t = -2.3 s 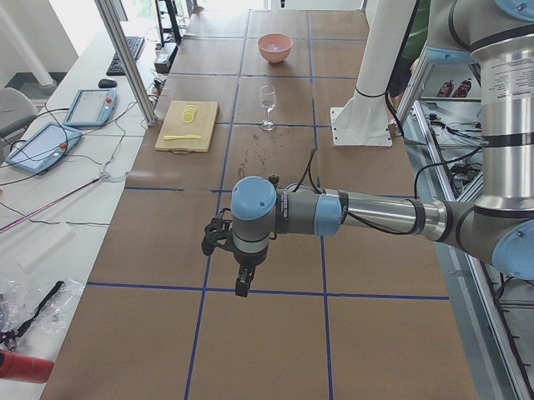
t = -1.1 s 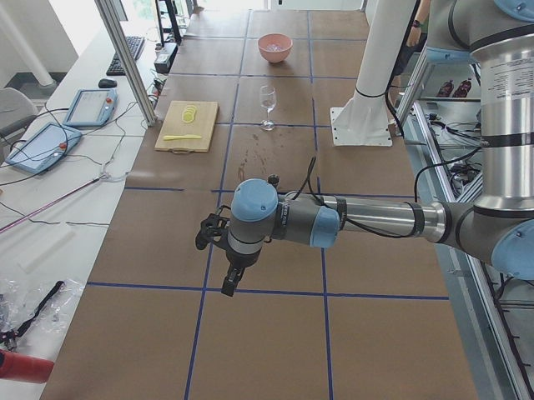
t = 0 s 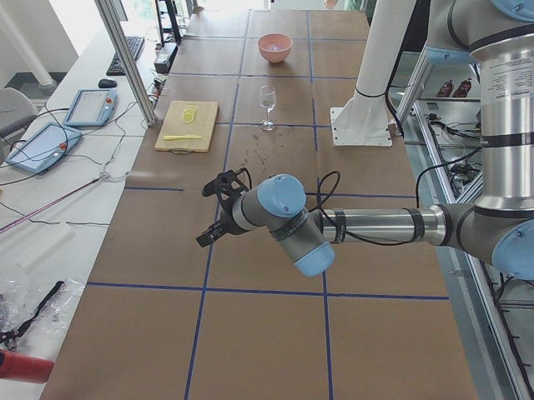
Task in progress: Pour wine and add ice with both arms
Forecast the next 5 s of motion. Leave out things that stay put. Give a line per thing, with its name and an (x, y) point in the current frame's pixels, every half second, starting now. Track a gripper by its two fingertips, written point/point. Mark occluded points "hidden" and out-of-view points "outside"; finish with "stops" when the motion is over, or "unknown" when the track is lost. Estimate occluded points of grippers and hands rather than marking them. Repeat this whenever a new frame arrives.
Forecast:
robot's left gripper: (202, 238)/(226, 220) (210, 196)/(231, 179) (223, 173)/(241, 157) (235, 172)/(248, 155) (255, 174)/(263, 156) (267, 180)/(273, 163) (269, 189)/(275, 172) (271, 195)/(276, 178) (272, 197)/(277, 180) (272, 198)/(277, 182) (270, 197)/(275, 185)

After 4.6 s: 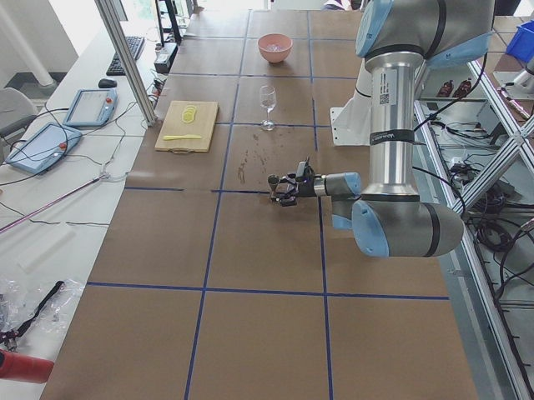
metal jigger: (273, 188) (273, 188) (273, 188) (273, 188) (272, 187) (271, 186) (270, 184) (266, 168) (262, 148) (259, 127) (258, 111)
robot's left gripper: (272, 199)/(277, 182) (270, 197)/(274, 185) (269, 194)/(271, 187) (268, 194)/(271, 186) (268, 193)/(270, 185) (267, 192)/(269, 187) (267, 188)/(268, 184) (266, 176)/(267, 173) (259, 153)/(261, 150) (254, 129)/(256, 127) (253, 110)/(255, 108)

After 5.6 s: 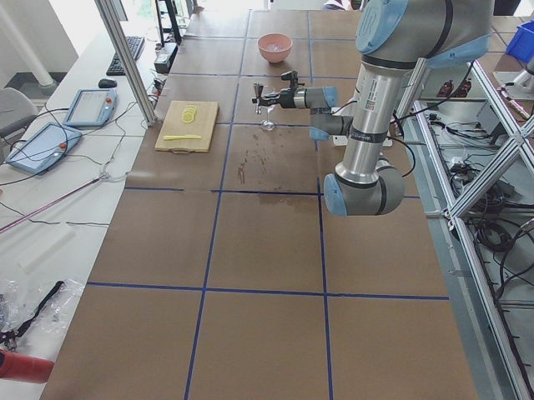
metal jigger: (259, 98) (262, 95) (265, 92) (266, 91) (266, 90) (265, 89) (264, 87) (264, 85) (263, 82) (263, 79) (267, 94)
robot's left gripper: (253, 101)/(255, 100) (254, 97)/(256, 98) (259, 94)/(261, 96) (261, 92)/(263, 95) (262, 91)/(263, 94) (261, 88)/(262, 92) (260, 87)/(261, 91) (259, 84)/(260, 88) (259, 81)/(259, 86) (257, 78)/(258, 81) (259, 90)/(260, 91)

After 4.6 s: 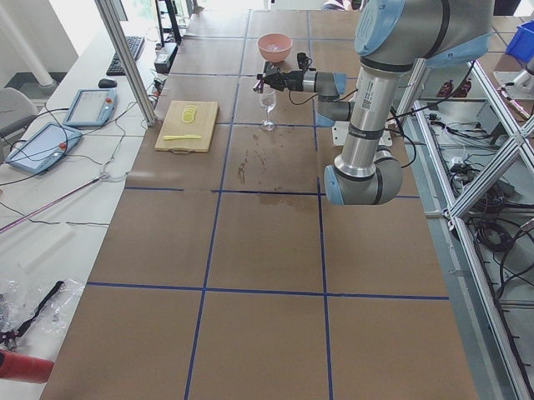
metal jigger: (263, 78) (267, 96) (271, 113) (275, 131) (274, 149) (265, 164) (258, 174) (255, 179) (256, 182) (258, 184) (260, 186)
robot's left gripper: (257, 78)/(258, 81) (259, 92)/(261, 94) (264, 115)/(267, 115) (270, 136)/(273, 135) (270, 155)/(273, 152) (262, 168)/(264, 164) (254, 181)/(255, 176) (250, 186)/(251, 182) (251, 190)/(253, 186) stops

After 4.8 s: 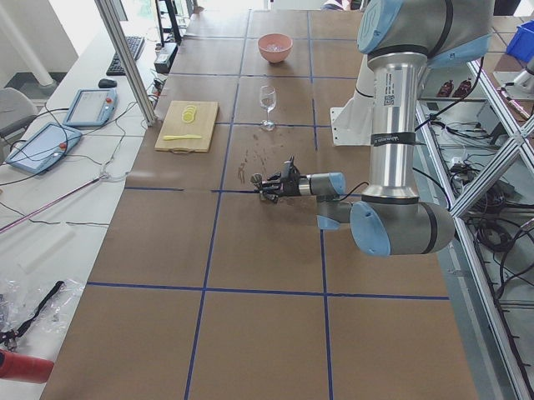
robot's left gripper: (255, 191)/(256, 187) (256, 192)/(257, 187) (256, 197)/(260, 183) (256, 196)/(261, 178) (254, 185)/(259, 167) (251, 176)/(257, 159) (228, 179)/(238, 164) (191, 198)/(207, 184) (179, 234)/(199, 217) (220, 294)/(231, 266) (246, 302)/(252, 271)

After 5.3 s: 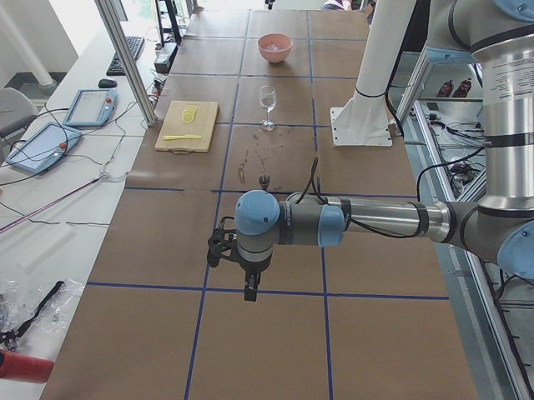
ice cube: (275, 47) (275, 47) (275, 47) (275, 47) (275, 47) (275, 47) (275, 47) (275, 47) (268, 45) (260, 41) (255, 39)
robot's left gripper: (251, 294)/(256, 263) (246, 287)/(253, 256) (244, 284)/(251, 254) (243, 284)/(251, 253) (243, 284)/(251, 254) (243, 285)/(251, 254) (244, 285)/(251, 254) (243, 284)/(251, 254) (243, 284)/(251, 253) (241, 283)/(249, 252) (238, 280)/(247, 250)
robot's right gripper: (271, 12)/(268, 7) (273, 26)/(270, 20) (276, 38)/(273, 32) (277, 45)/(273, 39) (275, 50)/(271, 44) (275, 51)/(272, 46) (276, 52)/(273, 47) (275, 51)/(274, 49) (271, 43)/(270, 41) (262, 38)/(260, 35) (256, 43)/(255, 41)

